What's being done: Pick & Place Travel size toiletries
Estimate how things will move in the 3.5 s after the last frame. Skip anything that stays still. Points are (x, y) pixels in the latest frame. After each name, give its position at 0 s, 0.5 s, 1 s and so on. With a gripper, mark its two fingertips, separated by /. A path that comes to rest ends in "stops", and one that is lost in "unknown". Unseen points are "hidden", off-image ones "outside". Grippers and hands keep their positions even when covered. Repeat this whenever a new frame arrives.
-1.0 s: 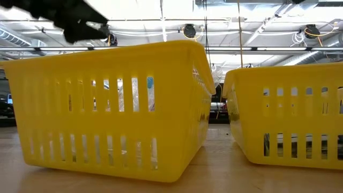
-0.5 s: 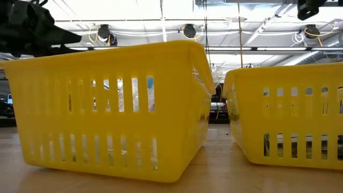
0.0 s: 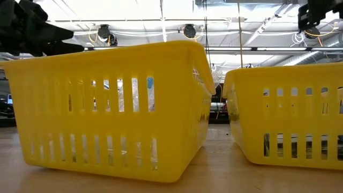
robot's right gripper: outside (342, 4)/(302, 24) (342, 39)/(302, 51) (342, 42)/(302, 54) stops

